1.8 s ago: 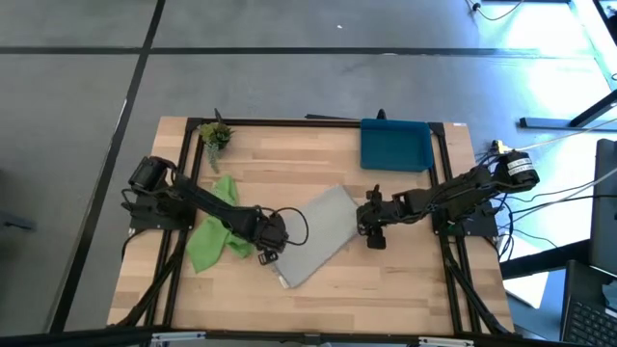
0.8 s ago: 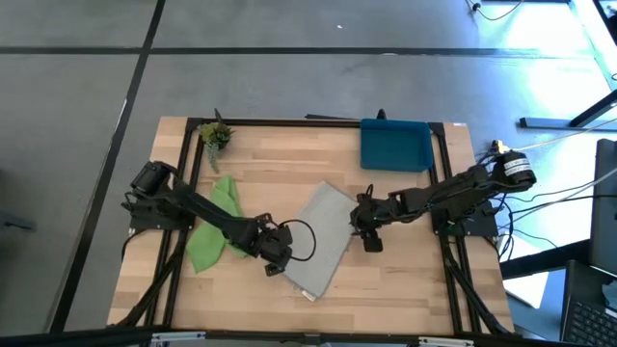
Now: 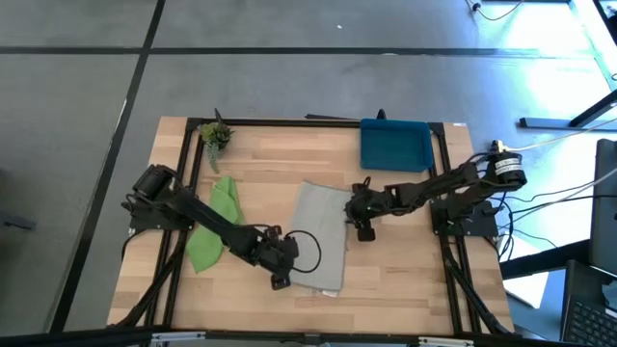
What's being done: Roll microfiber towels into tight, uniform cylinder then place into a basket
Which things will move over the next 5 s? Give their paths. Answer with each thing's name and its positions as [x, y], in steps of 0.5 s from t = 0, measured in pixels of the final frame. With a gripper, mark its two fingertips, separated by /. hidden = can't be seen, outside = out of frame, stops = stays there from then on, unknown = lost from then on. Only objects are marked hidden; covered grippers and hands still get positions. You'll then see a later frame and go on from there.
robot's right gripper: [346, 222]/[345, 212] [348, 245]/[344, 234] [343, 240]/[340, 230] [347, 246]/[342, 235] [356, 282]/[348, 272] [350, 290]/[342, 281] [341, 282]/[340, 280] [336, 273]/[336, 272] [335, 268]/[335, 267] [339, 272]/[338, 270] [342, 279]/[337, 270]

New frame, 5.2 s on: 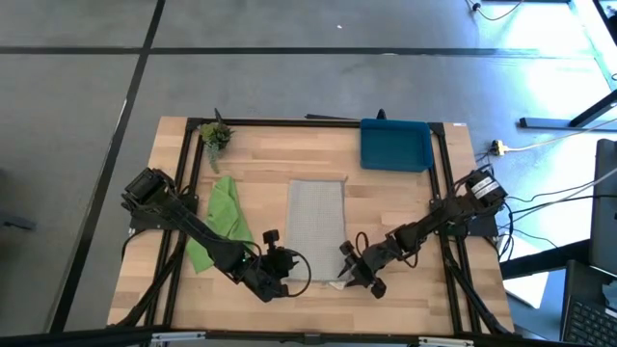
grey microfiber towel: [315, 230] [315, 230] [315, 230] [313, 227] [312, 222] [312, 212] [313, 205] [314, 199] [315, 192] stops
robot's left gripper: [297, 257]/[298, 262] [297, 257]/[298, 262] [297, 257]/[298, 262] [298, 257]/[299, 262] [298, 258]/[299, 263] [298, 259]/[299, 264] [298, 259]/[299, 264] [298, 259]/[299, 264] [298, 259]/[299, 264] [299, 255]/[300, 260] [305, 219]/[307, 223]
robot's right gripper: [345, 286]/[338, 277] [341, 286]/[335, 277] [334, 280]/[331, 275] [331, 272]/[330, 271] [327, 256]/[327, 256] [321, 226]/[321, 225] [323, 201]/[323, 201] [325, 185]/[325, 185] [328, 181]/[329, 178] [326, 183]/[331, 175] [334, 205]/[336, 196]

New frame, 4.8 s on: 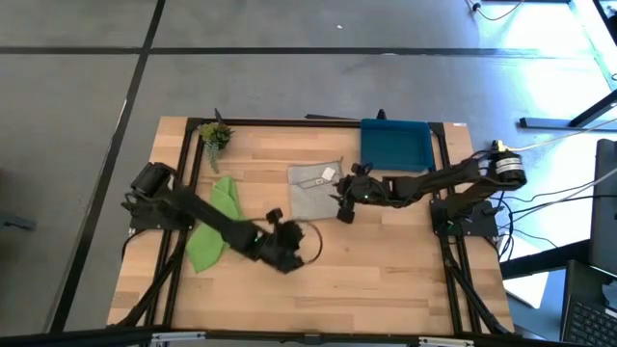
grey microfiber towel: [315, 192] [316, 192] [315, 204] [308, 239] [306, 242] [306, 242] [306, 242] [306, 242] [306, 241] [302, 238] [299, 236]
robot's left gripper: [303, 230]/[305, 234] [304, 217]/[305, 221] [296, 233]/[297, 237] [281, 275]/[281, 279] [286, 275]/[286, 280] [286, 272]/[286, 277] [285, 271]/[285, 279] [283, 272]/[283, 280] [282, 271]/[282, 279] stops
robot's right gripper: [330, 196]/[333, 187] [337, 210]/[338, 201] [336, 224]/[338, 216] [337, 256]/[336, 247] [336, 269]/[332, 259] [338, 275]/[332, 266] [337, 276]/[331, 267] [333, 276]/[327, 268] [328, 266]/[325, 259] [326, 258]/[326, 258] [321, 257]/[320, 257]

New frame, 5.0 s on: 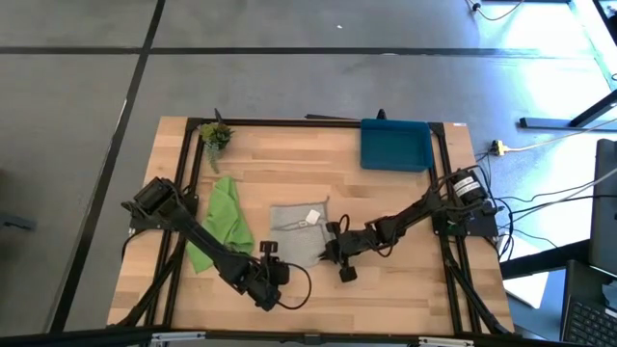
grey microfiber towel: [299, 236] [299, 235] [301, 232] [301, 232] [303, 230] [306, 227] [308, 225] [309, 223] [310, 221] stops
robot's left gripper: [283, 267]/[282, 274] [281, 262]/[281, 269] [279, 253]/[279, 260] [277, 261]/[277, 261] [286, 257]/[286, 257] [283, 247]/[283, 247] [285, 231]/[285, 231] [290, 224]/[290, 224] [292, 224]/[292, 224] stops
robot's right gripper: [321, 257]/[320, 257] [320, 257]/[320, 256] [320, 257]/[320, 256] [320, 257]/[320, 256] [321, 256]/[321, 256] [321, 257]/[321, 256] [321, 256]/[321, 255] [321, 256]/[321, 255] [322, 255]/[322, 255] [321, 242]/[321, 241] [322, 221]/[322, 221]

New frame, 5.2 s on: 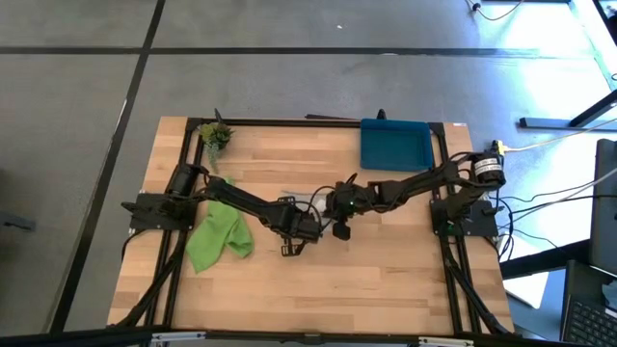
robot's left gripper: [292, 229]/[292, 229] [293, 228]/[293, 228] [294, 220]/[294, 220] [286, 215]/[286, 215] [286, 214]/[286, 214] [286, 215]/[286, 215] [289, 219]/[289, 219] [290, 226]/[290, 226] [290, 226]/[290, 227] [285, 219]/[286, 223] [291, 225]/[292, 229]
robot's right gripper: [323, 215]/[323, 214] [324, 210]/[324, 209] [325, 210]/[325, 209] [325, 210]/[326, 209] [324, 211]/[325, 207] [324, 211]/[325, 201] [328, 227]/[326, 216] [323, 232]/[320, 222] stops

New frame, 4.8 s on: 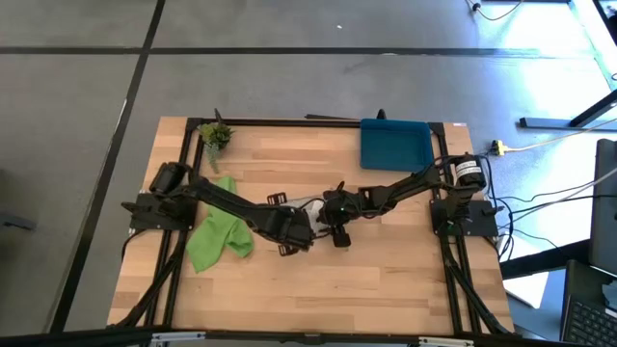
grey microfiber towel: [304, 218] [304, 218] [304, 218] [304, 218] [304, 218] [308, 215] [313, 213] [315, 211] stops
robot's left gripper: [289, 219]/[290, 223] [289, 231]/[290, 235] [287, 231]/[288, 238] [282, 231]/[283, 237] [283, 236]/[283, 236] [288, 230]/[288, 230] [290, 217]/[290, 217] [291, 203]/[291, 203] [296, 197]/[296, 197] [297, 198]/[297, 198] [296, 205]/[296, 205]

